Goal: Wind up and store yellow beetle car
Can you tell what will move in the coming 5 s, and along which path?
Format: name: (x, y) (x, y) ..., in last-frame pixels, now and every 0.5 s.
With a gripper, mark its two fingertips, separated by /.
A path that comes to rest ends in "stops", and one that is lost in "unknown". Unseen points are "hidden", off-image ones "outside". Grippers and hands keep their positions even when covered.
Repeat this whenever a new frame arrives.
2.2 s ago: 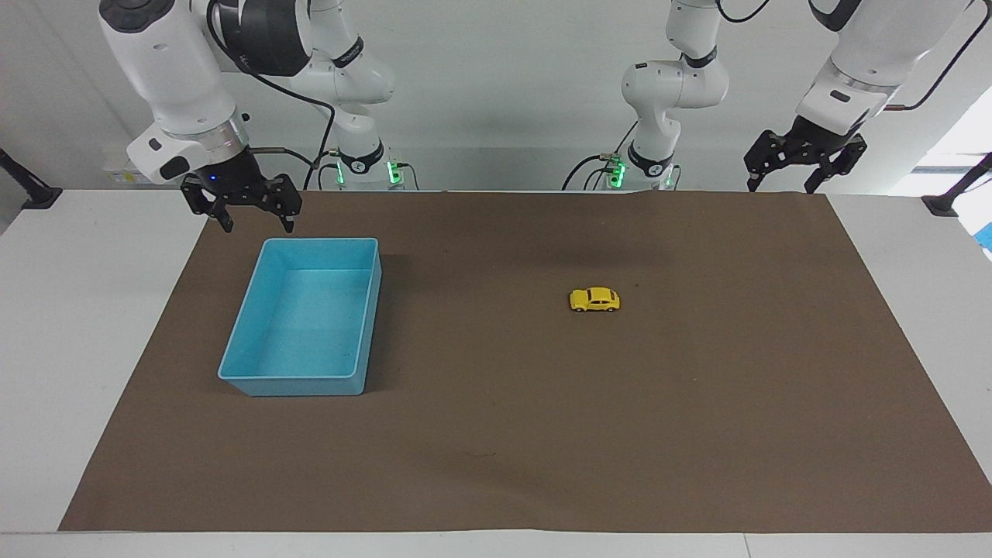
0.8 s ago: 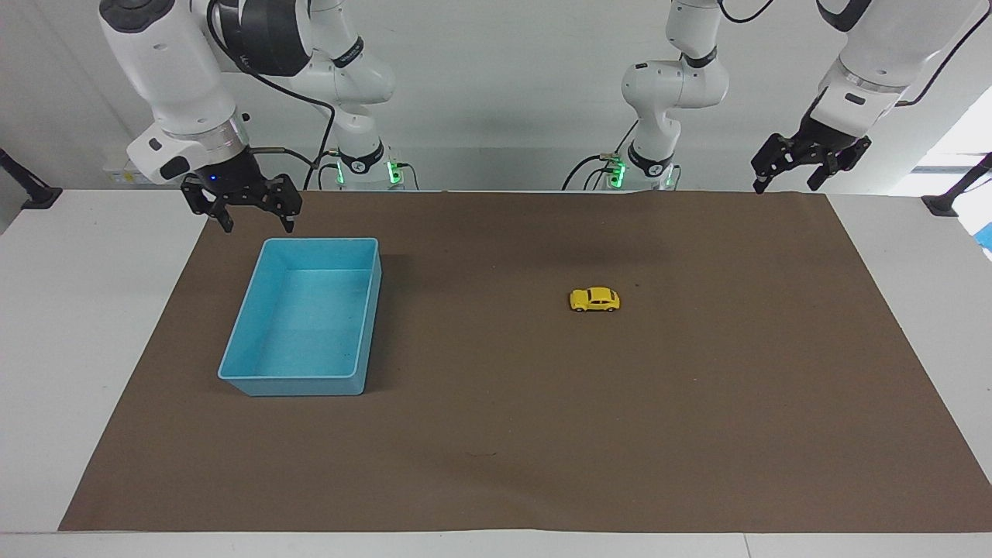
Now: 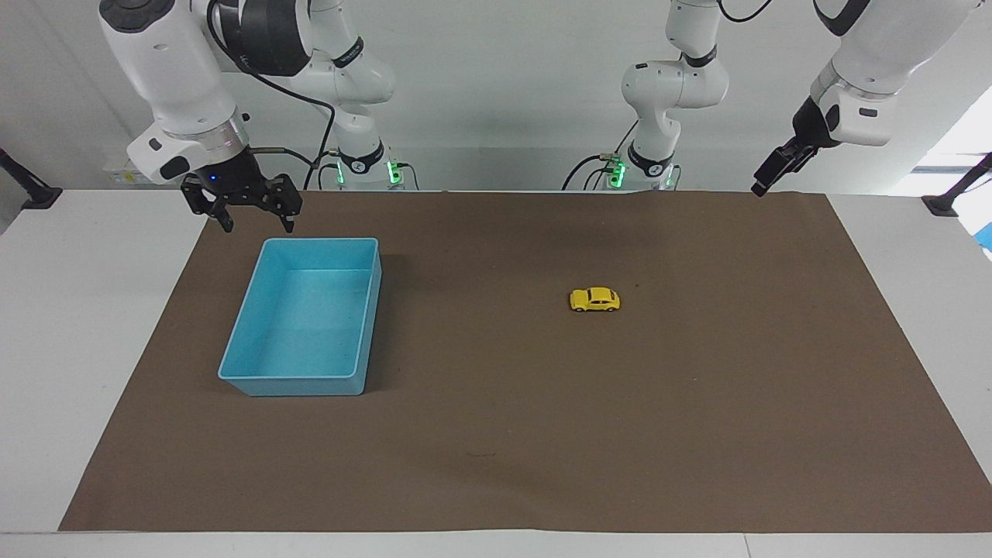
robot's left gripper: (761, 190)/(796, 168) (757, 202)/(778, 170) (749, 239)/(738, 200) (731, 258)/(702, 222) (673, 277)/(644, 243) (613, 297)/(594, 264) (603, 308)/(585, 276) (603, 310)/(587, 280) (596, 305)/(589, 292) (597, 305)/(590, 292) (611, 303)/(604, 290)

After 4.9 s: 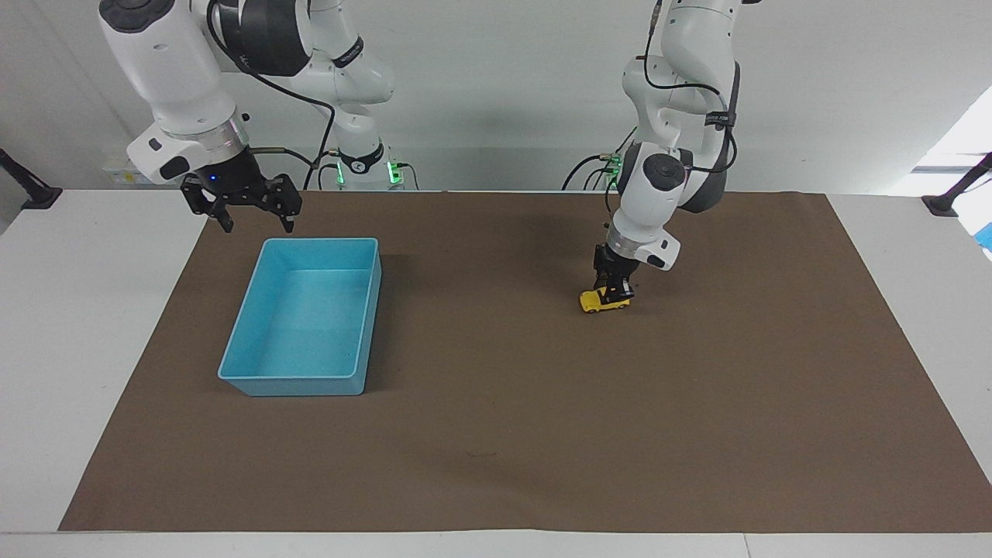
yellow toy beetle car: (605, 299) (627, 296) (634, 295) (607, 297) (547, 305) (451, 318) (405, 324) stops
robot's left gripper: (608, 304)/(601, 291) (629, 301)/(623, 288) (636, 301)/(629, 287) (644, 299)/(629, 263) (645, 299)/(631, 263) (653, 304)/(639, 267) (680, 305)/(671, 268) (694, 291)/(696, 257) (694, 279)/(713, 251) (705, 263)/(745, 250) (735, 250)/(784, 250)
robot's right gripper: (232, 228)/(288, 228) (232, 228)/(288, 228) (232, 228)/(288, 228) (232, 228)/(288, 228) (232, 228)/(288, 228) (235, 228)/(291, 228) (260, 233)/(311, 238) (313, 244)/(351, 267) (346, 264)/(367, 299) (382, 280)/(393, 317) (406, 293)/(406, 330)

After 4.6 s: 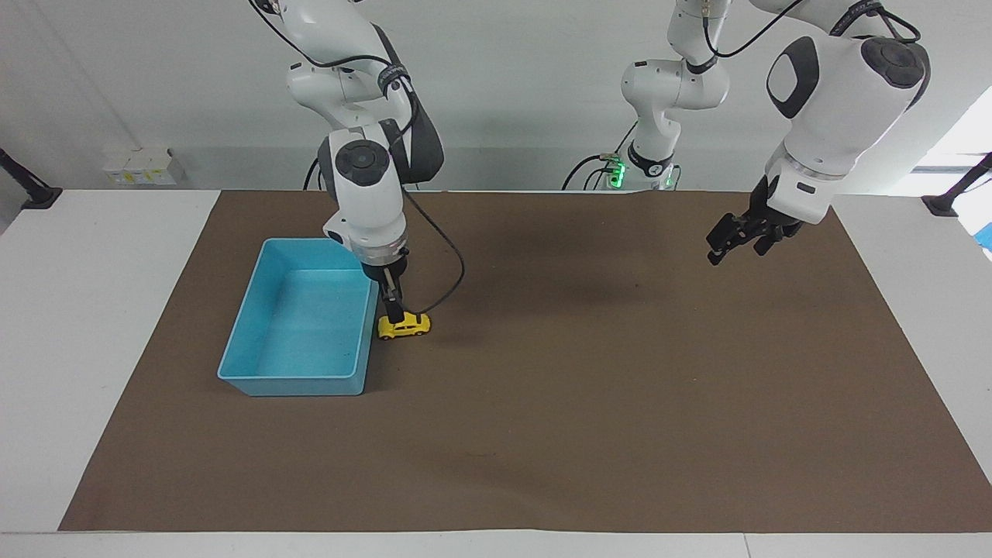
yellow toy beetle car: (405, 324) (405, 324) (405, 322) (413, 317) (419, 307) (410, 296) (384, 294) (340, 299) (315, 303) (319, 306) (324, 309)
robot's left gripper: (717, 260)/(760, 251) (744, 244)/(794, 246) (753, 208)/(807, 214) (751, 187)/(808, 193) (751, 190)/(807, 194) (752, 191)/(808, 195) (748, 190)/(804, 195) (750, 190)/(806, 195) (746, 193)/(803, 198) (752, 194)/(809, 199) (754, 194)/(811, 199)
robot's right gripper: (389, 283)/(396, 321) (405, 298)/(405, 333) (405, 306)/(407, 335) (414, 310)/(416, 327) (422, 297)/(427, 314) (405, 280)/(417, 295) (371, 285)/(389, 297) (330, 286)/(351, 293) (302, 296)/(324, 298) (311, 300)/(332, 300) (309, 301)/(336, 301)

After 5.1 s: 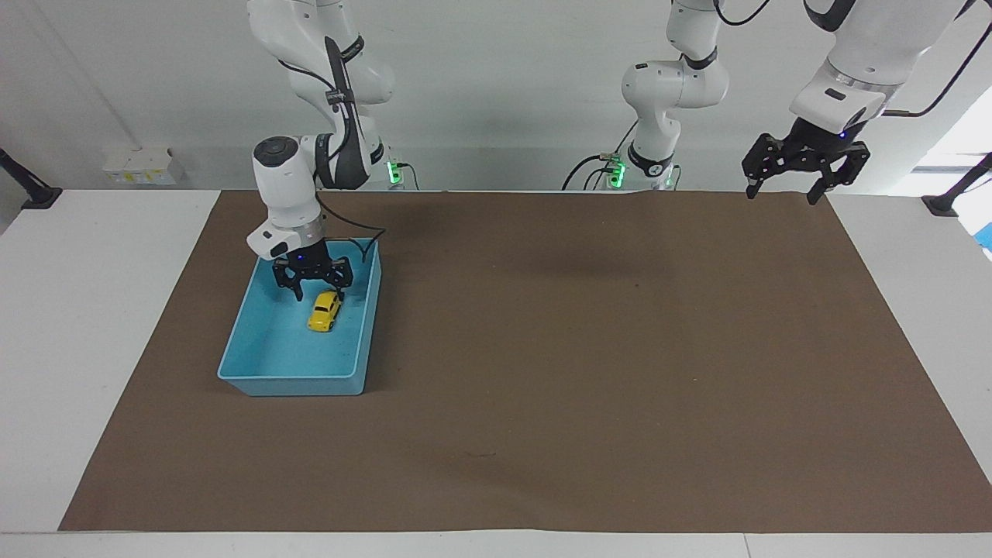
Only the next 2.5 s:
robot's right gripper: (302, 299)/(339, 299) (272, 288)/(317, 289) (238, 254)/(287, 259) (214, 203)/(268, 209) (203, 184)/(259, 191) (204, 186)/(260, 192)

